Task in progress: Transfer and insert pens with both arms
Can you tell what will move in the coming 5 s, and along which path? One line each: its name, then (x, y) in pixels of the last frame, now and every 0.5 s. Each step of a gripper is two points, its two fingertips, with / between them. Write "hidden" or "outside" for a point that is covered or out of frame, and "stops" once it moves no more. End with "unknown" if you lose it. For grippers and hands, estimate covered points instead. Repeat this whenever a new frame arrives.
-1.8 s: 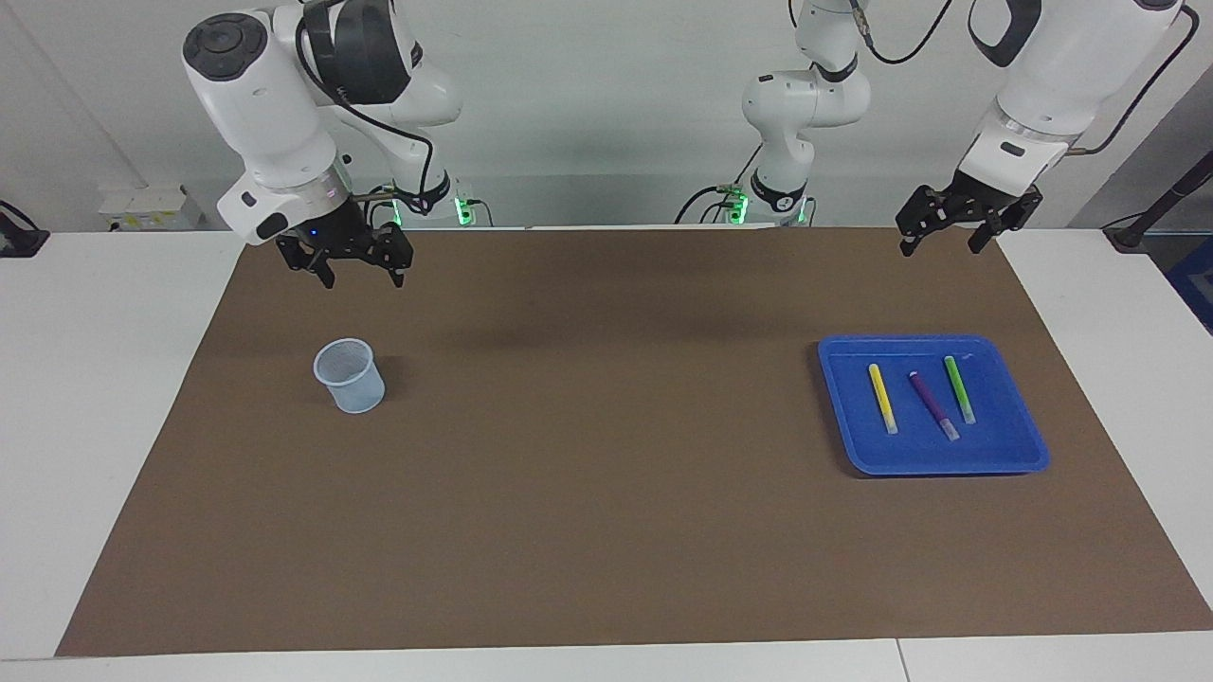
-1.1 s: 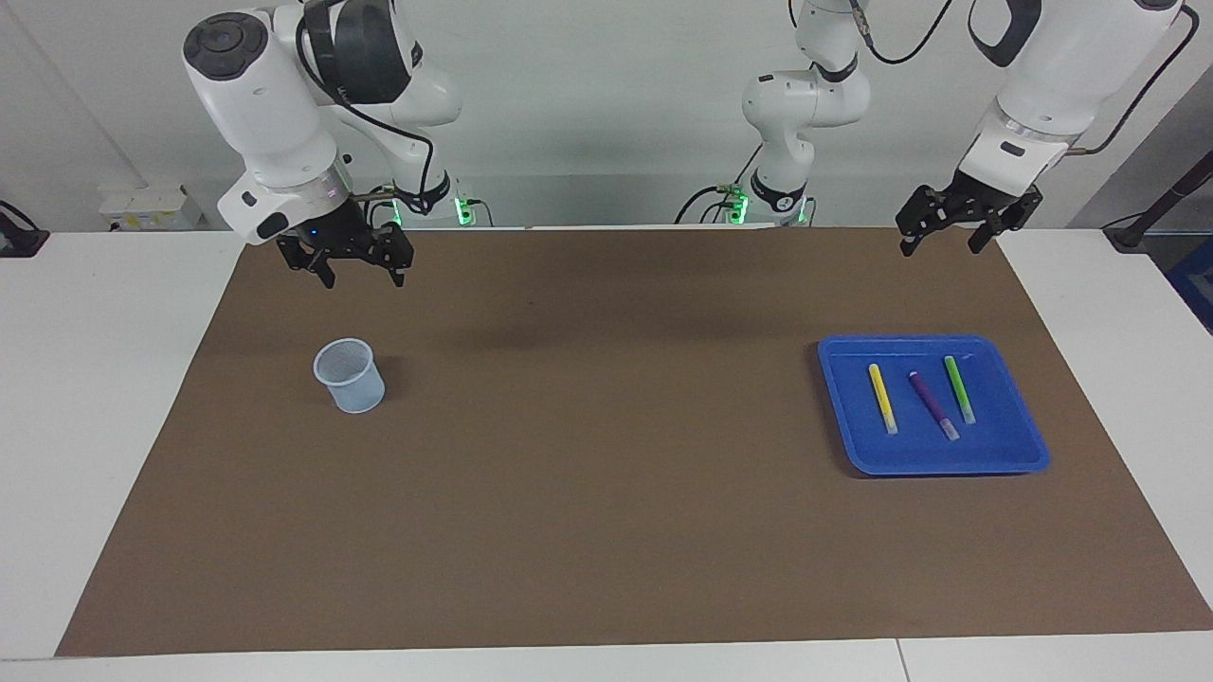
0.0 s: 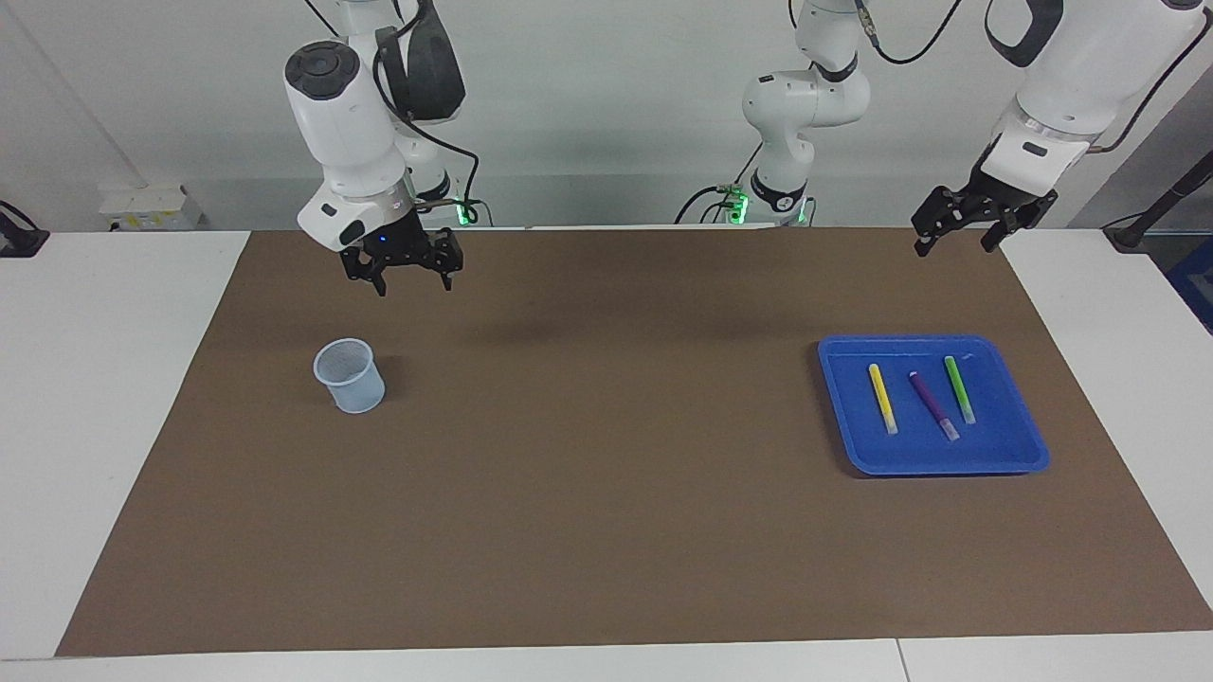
robot's left gripper: (924, 250)/(986, 245) (929, 262)/(990, 256) (914, 286)/(972, 280) (911, 325)/(965, 318) (904, 366)/(957, 360) (892, 401)/(943, 396) (875, 413)/(923, 409) (865, 405)/(907, 401) (870, 402)/(895, 400) (875, 402)/(883, 402) (884, 398)/(893, 397)
robot's right gripper: (386, 292)/(447, 286) (395, 290)/(455, 282) (417, 289)/(473, 277) (419, 292)/(474, 279) (434, 288)/(487, 277) (461, 291)/(512, 282) (464, 290)/(515, 282) stops

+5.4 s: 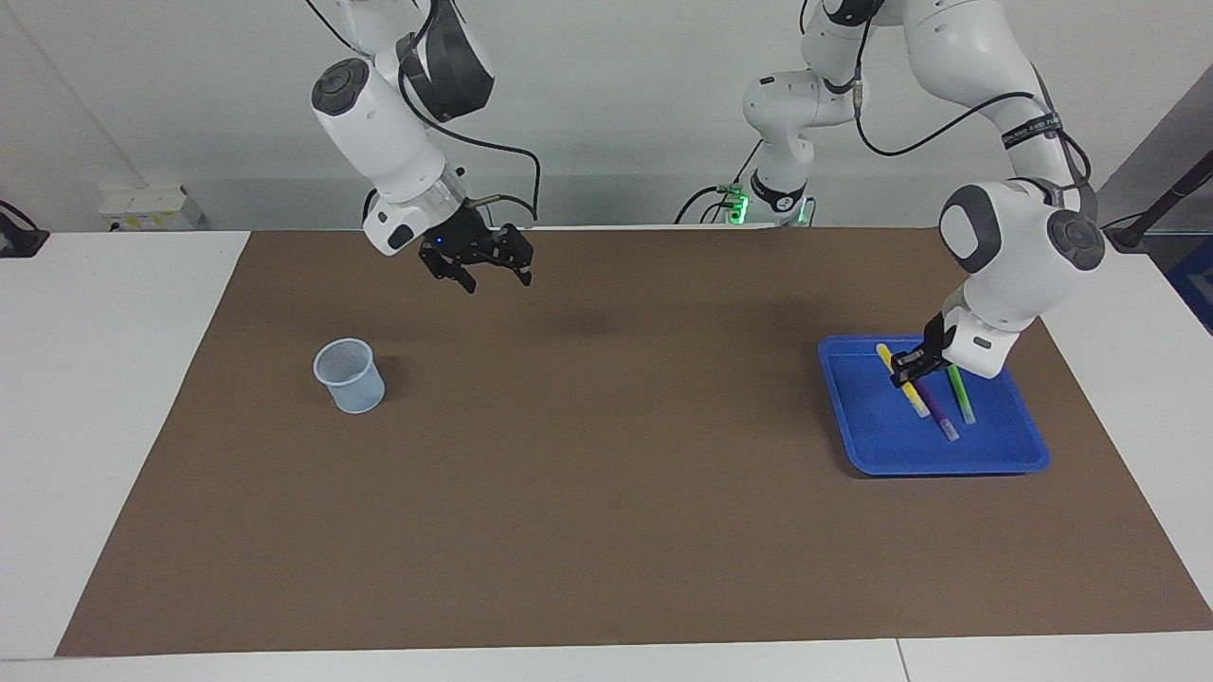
yellow pen: (902, 381) (888, 365) (845, 347) (792, 314) (760, 286) (745, 276) stops
robot's left gripper: (899, 383)/(906, 381) (889, 371)/(893, 366) (842, 354)/(842, 346) (794, 322)/(793, 314) (756, 292)/(756, 284) (744, 285)/(744, 276) stops
robot's right gripper: (476, 289)/(527, 282) (476, 289)/(527, 282) (491, 286)/(539, 278) (546, 287)/(587, 275) (613, 276)/(647, 267) (665, 267)/(700, 258) (701, 250)/(732, 241) (709, 263)/(729, 259) (713, 259)/(732, 255) stops

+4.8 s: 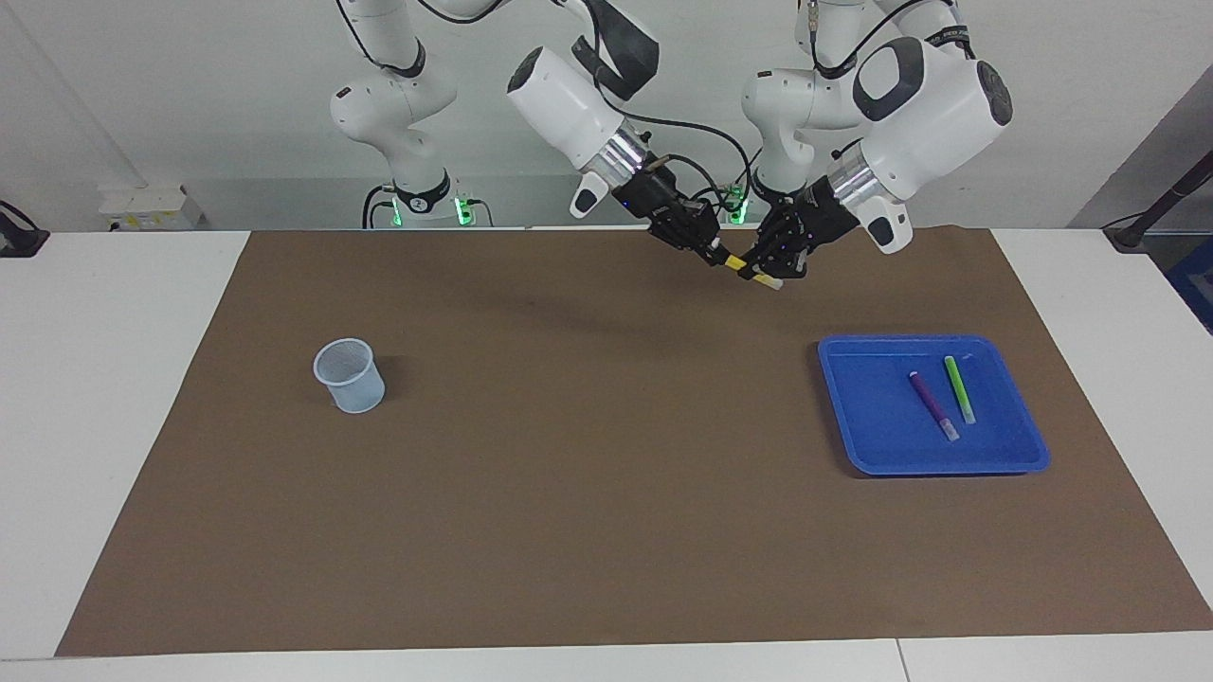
yellow pen: (745, 269) (745, 269) (728, 275) (668, 292) (536, 298) (406, 293) (357, 321) (344, 346) (342, 357) stops
robot's left gripper: (744, 276)/(744, 268) (744, 277)/(743, 267) (749, 284)/(744, 243) (750, 276)/(762, 246) (821, 276)/(848, 264) (871, 289)/(906, 285) (892, 332)/(924, 328) (910, 365)/(942, 360) (911, 395)/(943, 390) (918, 402)/(949, 397) (917, 409)/(945, 404)
robot's right gripper: (719, 262)/(726, 260) (719, 262)/(726, 260) (707, 271)/(715, 269) (656, 292)/(666, 289) (546, 308)/(556, 303) (392, 300)/(402, 293) (347, 326)/(357, 320) (345, 342)/(354, 336) (340, 350)/(349, 344) (330, 353)/(340, 348) (324, 352)/(333, 347)

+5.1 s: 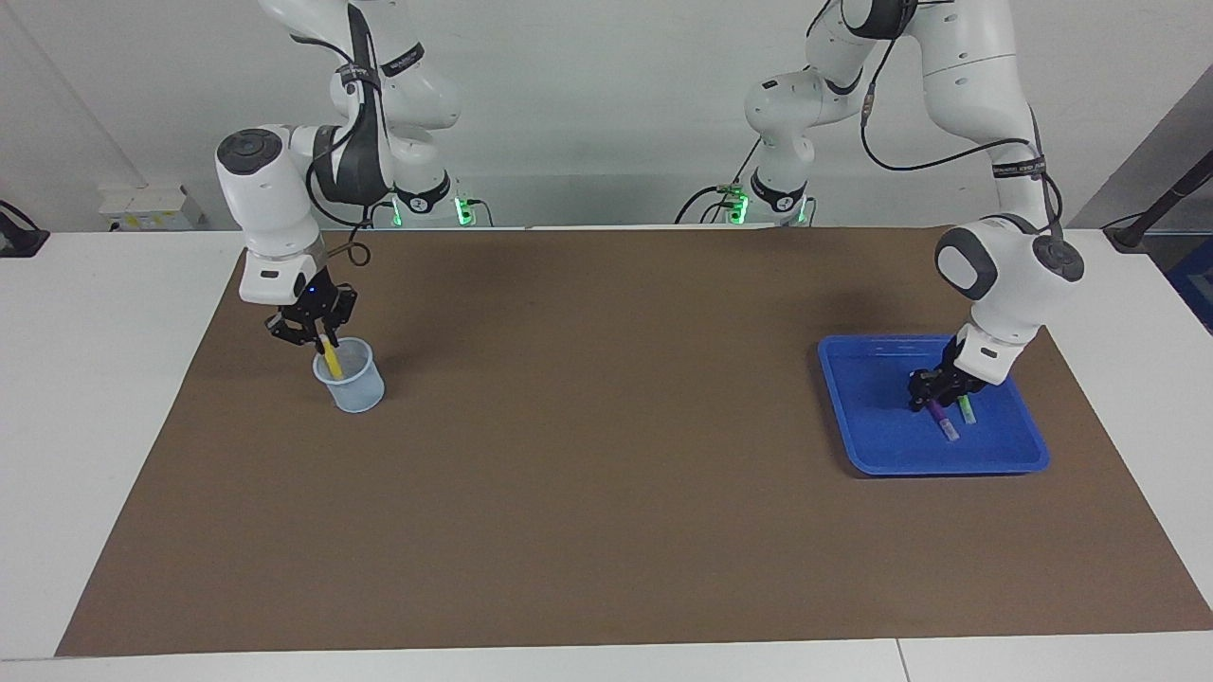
purple pen: (934, 405) (931, 407) (931, 401) (931, 387) (899, 362) (856, 336) (809, 311) (767, 289) (739, 270) (734, 261) (734, 260)
robot's left gripper: (918, 409)/(945, 405) (927, 410)/(935, 408) (928, 403)/(937, 402) (929, 391)/(936, 387) (898, 367)/(901, 362) (859, 345)/(858, 338) (804, 316)/(801, 307) (764, 299)/(760, 289) (737, 275)/(734, 267) stops
robot's right gripper: (322, 352)/(333, 346) (298, 355)/(341, 333) (294, 352)/(345, 326) (292, 341)/(345, 313) (306, 333)/(360, 301) (387, 313)/(442, 284) (473, 290)/(524, 273) (561, 275)/(604, 265) (614, 286)/(650, 279) (672, 258)/(710, 248) (703, 251)/(735, 242)

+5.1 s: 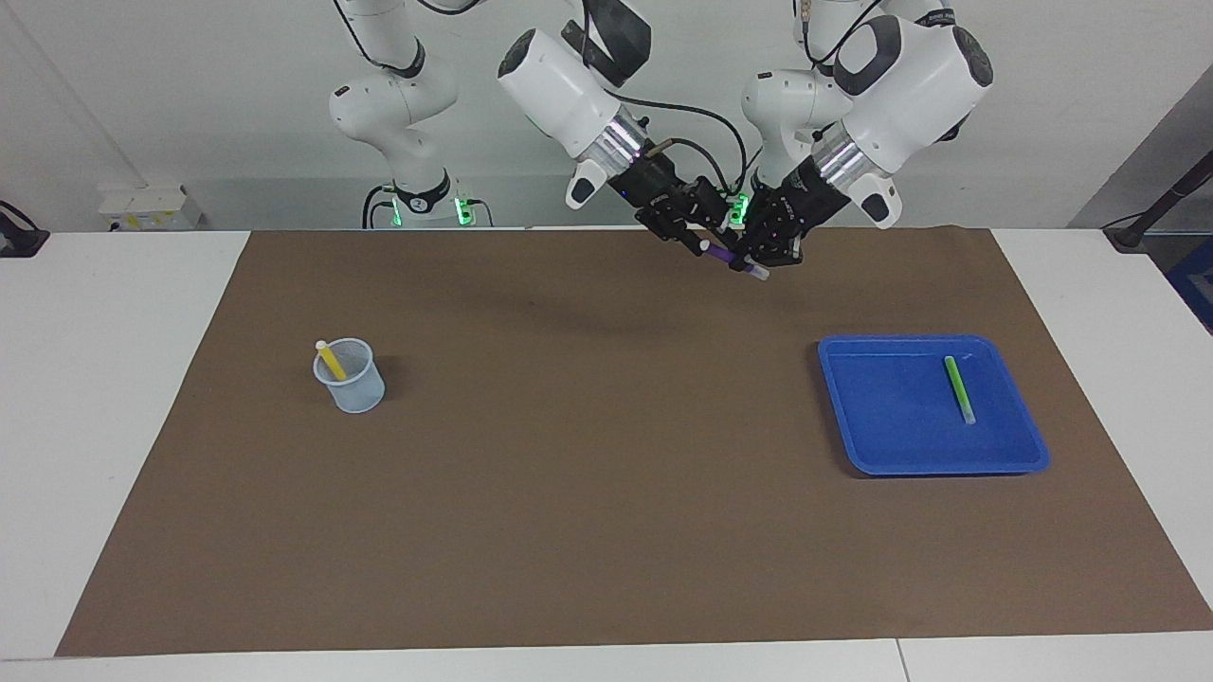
purple pen: (734, 260) (734, 259) (735, 258) (734, 258) (695, 270) (602, 287) (488, 301) (398, 313) (366, 335) (359, 342) (345, 341)
robot's left gripper: (736, 268)/(733, 259) (735, 268)/(733, 259) (736, 267)/(733, 258) (740, 271)/(734, 253) (758, 280)/(749, 238) (817, 278)/(824, 249) (871, 284)/(897, 265) (911, 313)/(950, 302) (932, 341)/(977, 335) (946, 371)/(994, 367) (949, 394)/(994, 392)
robot's right gripper: (704, 251)/(734, 243) (711, 253)/(729, 249) (714, 255)/(723, 253) (714, 256)/(722, 254) (680, 271)/(689, 269) (599, 294)/(610, 290) (471, 314)/(482, 309) (403, 315)/(413, 308) (353, 345)/(363, 338) (361, 348)/(369, 341) (343, 341)/(352, 334)

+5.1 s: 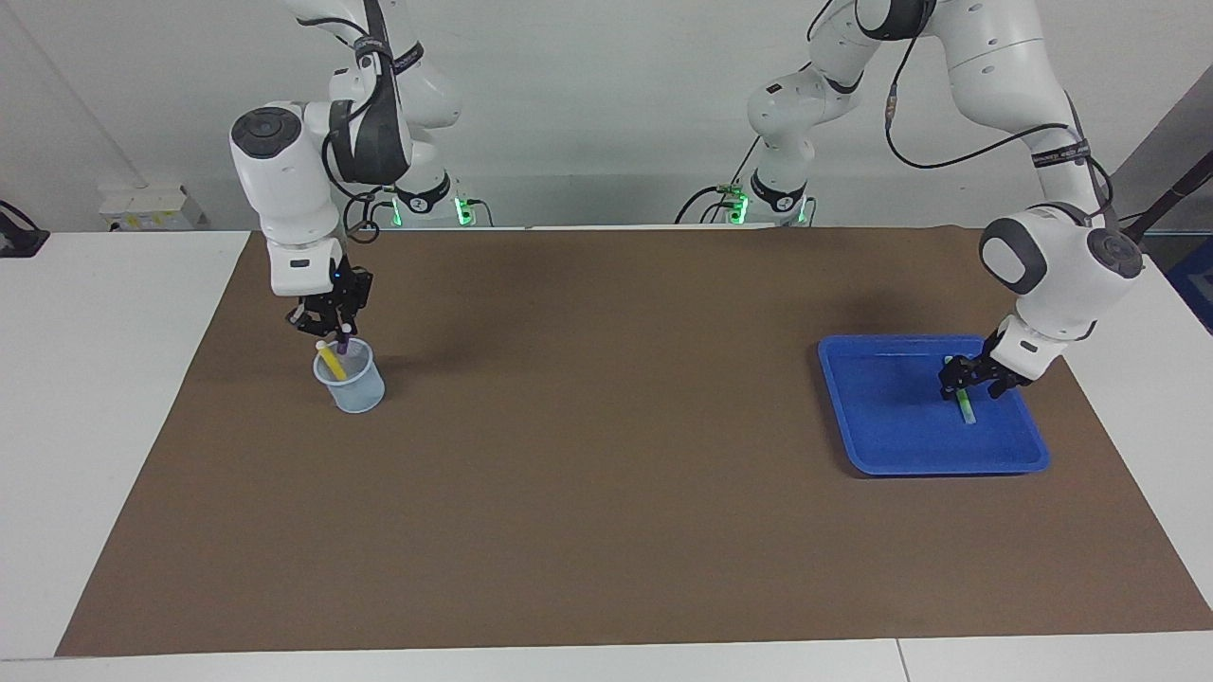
purple pen: (343, 341) (345, 347) (346, 353) (351, 356) (352, 357) (352, 367) (354, 384) stops
green pen: (959, 388) (959, 388) (959, 388) (959, 389) (961, 388) (962, 372) (950, 345) (921, 316) (876, 296) (824, 278) (781, 273)
robot's left gripper: (949, 396)/(993, 394) (948, 405)/(992, 403) (952, 406)/(993, 404) (964, 408)/(976, 408) (965, 408)/(974, 408) (969, 396)/(977, 395) (961, 362)/(968, 359) (936, 334)/(938, 328) (905, 313)/(904, 307) (839, 293)/(836, 285) (790, 284)/(787, 276)
robot's right gripper: (342, 341)/(351, 334) (346, 346)/(355, 339) (343, 353)/(352, 346) (349, 358)/(358, 352) (352, 360)/(362, 354) (346, 361)/(356, 353) (329, 364)/(371, 335) (325, 355)/(368, 323) (347, 347)/(395, 311) (434, 321)/(486, 292) (507, 290)/(554, 273)

